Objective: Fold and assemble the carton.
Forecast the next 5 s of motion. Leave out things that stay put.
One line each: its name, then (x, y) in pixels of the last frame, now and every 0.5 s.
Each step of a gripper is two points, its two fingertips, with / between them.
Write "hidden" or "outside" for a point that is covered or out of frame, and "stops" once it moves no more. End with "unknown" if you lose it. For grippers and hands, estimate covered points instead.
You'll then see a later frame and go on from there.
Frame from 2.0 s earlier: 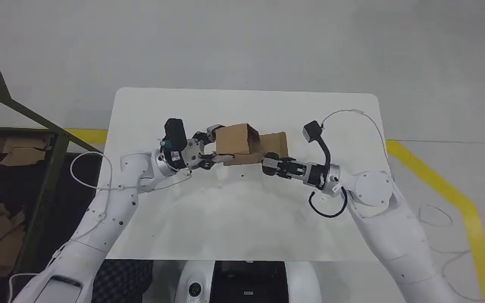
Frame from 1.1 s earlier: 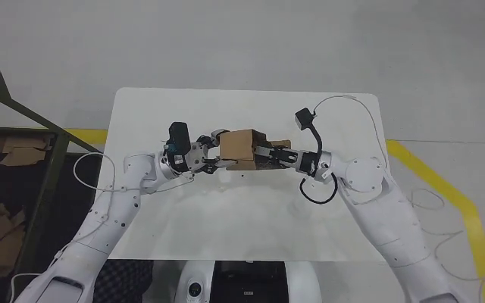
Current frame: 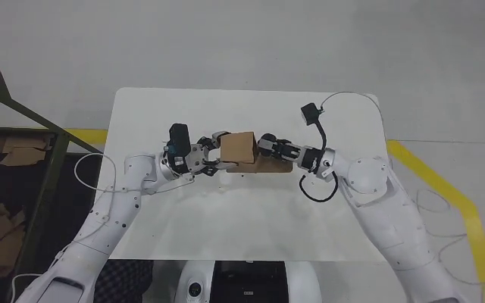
robot's right gripper: (257, 142)/(258, 142) (270, 133)/(270, 133) (295, 146)/(295, 146) (273, 146)/(273, 146) (266, 148)/(266, 149) (263, 147)/(263, 147) (267, 145)/(266, 147) (264, 148)/(264, 150) (262, 151)/(262, 154) (262, 150)/(263, 152) (257, 151)/(258, 152)

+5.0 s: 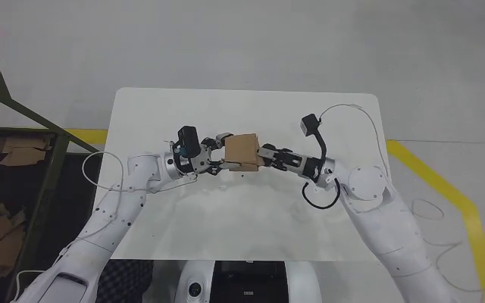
brown cardboard carton: (242, 152) (242, 152) (241, 150) (241, 151) (243, 157) (246, 166) stops
robot's left gripper: (233, 135)/(241, 163) (234, 135)/(241, 163) (232, 134)/(239, 161) (233, 134)/(240, 162) (236, 142)/(242, 168) (240, 150)/(245, 174) (235, 143)/(243, 182) (216, 121)/(228, 161) (183, 106)/(202, 132) (159, 104)/(179, 120) (140, 104)/(160, 117)
robot's right gripper: (257, 151)/(258, 152) (254, 149)/(256, 151) (262, 151)/(262, 152) (255, 155)/(255, 155) (271, 148)/(271, 148) (272, 151)/(272, 151) (273, 150)/(273, 150) (288, 137)/(288, 137) (322, 118)/(322, 118) (350, 112)/(350, 112) (359, 114)/(361, 114)

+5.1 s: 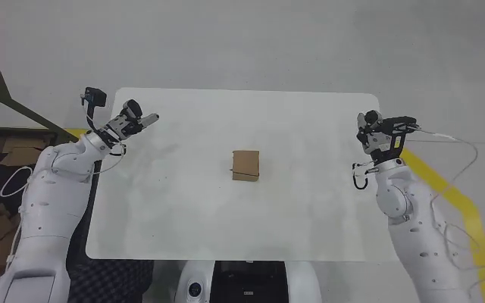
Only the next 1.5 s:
robot's right gripper: (358, 113)/(367, 112) (344, 119)/(387, 114) stops

